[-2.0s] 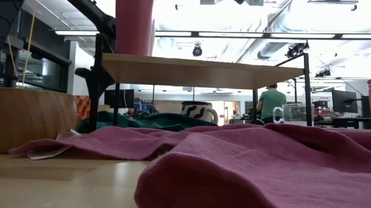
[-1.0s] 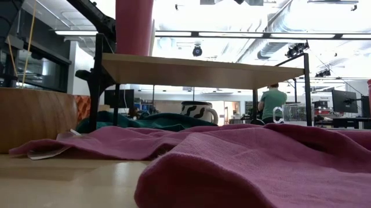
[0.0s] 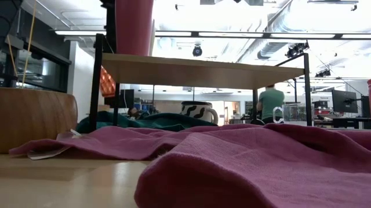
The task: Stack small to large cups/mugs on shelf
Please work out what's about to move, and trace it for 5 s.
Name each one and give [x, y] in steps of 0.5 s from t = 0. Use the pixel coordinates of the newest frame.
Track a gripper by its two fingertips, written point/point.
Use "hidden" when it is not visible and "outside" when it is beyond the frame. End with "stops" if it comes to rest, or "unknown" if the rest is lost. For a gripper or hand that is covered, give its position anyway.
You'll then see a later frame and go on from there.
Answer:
red textured glass cup: [106, 80] hidden hidden [162, 28] [175, 18] [184, 19] [188, 21] [187, 24] [185, 29] [184, 34] [182, 35]
robot's left gripper: [114, 62]/[114, 62] [132, 44]/[132, 44] [148, 18]/[148, 18] [159, 6]/[159, 6] outside outside outside outside [180, 2]/[180, 2] [178, 7]/[178, 7] [173, 8]/[173, 8]

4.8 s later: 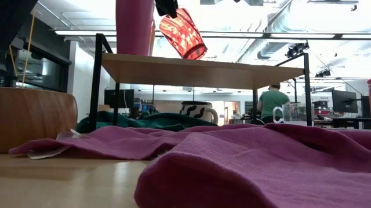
red textured glass cup: [183, 35] [182, 35] [184, 36] [185, 41] [184, 42] [182, 42] [180, 41] [179, 40] [180, 40] [181, 43] [182, 43]
robot's left gripper: [175, 8]/[175, 8] [173, 8]/[173, 8] [176, 14]/[176, 14] [177, 15]/[177, 15] [177, 16]/[176, 16] [177, 15]/[177, 14] [177, 13]/[177, 12] [177, 11]/[177, 10] stops

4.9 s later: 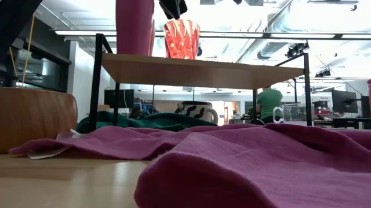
robot's left gripper: [178, 9]/[177, 7] outside outside outside outside outside outside outside outside outside outside
robot's right gripper: outside outside outside outside outside outside [208, 6]/[208, 6] outside outside outside outside

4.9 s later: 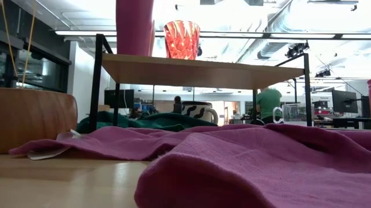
robot's right gripper: outside [234, 6]/[234, 6] [214, 14]/[214, 14] [204, 17]/[204, 17] [206, 25]/[206, 25] [201, 34]/[201, 34] [192, 39]/[192, 39] [193, 43]/[193, 43] [193, 42]/[193, 42] stops

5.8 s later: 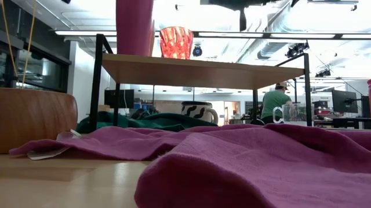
robot's left gripper: outside outside [130, 2]/[131, 2] [134, 14]/[135, 14] [128, 26]/[128, 26] [126, 31]/[127, 31] [130, 31]/[131, 31] [132, 19]/[132, 18] [126, 3]/[126, 2] [120, 1]/[120, 0] [119, 2]/[119, 1]
robot's right gripper: [209, 3]/[209, 3] [225, 18]/[225, 18] [233, 39]/[233, 39] [231, 46]/[231, 46] [231, 59]/[231, 59] [230, 67]/[230, 67] [227, 72]/[227, 72] [238, 66]/[238, 66] [244, 68]/[244, 68] [246, 72]/[246, 72] [247, 74]/[247, 74]

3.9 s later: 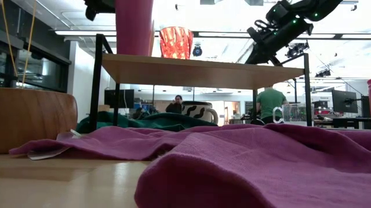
red textured glass cup: [176, 47] [176, 47] [176, 47] [176, 47] [175, 46] [173, 45] [171, 44] [168, 42] [168, 41] stops
wooden shelf with black frame: [201, 79] [201, 79] [201, 79] [201, 79] [199, 78] [197, 77] [194, 76] [190, 75] stops
tall pink cup: [134, 24] [134, 24] [134, 24] [134, 24] [132, 24] [128, 23] [123, 22] [115, 21] [114, 20] [112, 20] [110, 19]
beige cup: [140, 40] [140, 40] [140, 40] [140, 40] [139, 40] [136, 38] [133, 37] [128, 35] [128, 35] [127, 34] [126, 33]
robot's left gripper: [126, 5]/[126, 5] [121, 2]/[121, 1] stops
robot's right gripper: [244, 67]/[244, 67] [245, 71]/[245, 71] [247, 74]/[247, 74] [247, 75]/[247, 75] [250, 78]/[250, 78] [251, 78]/[251, 78] [249, 77]/[249, 77] [250, 77]/[250, 77] [253, 72]/[253, 72] [255, 74]/[255, 74] [256, 71]/[256, 71]

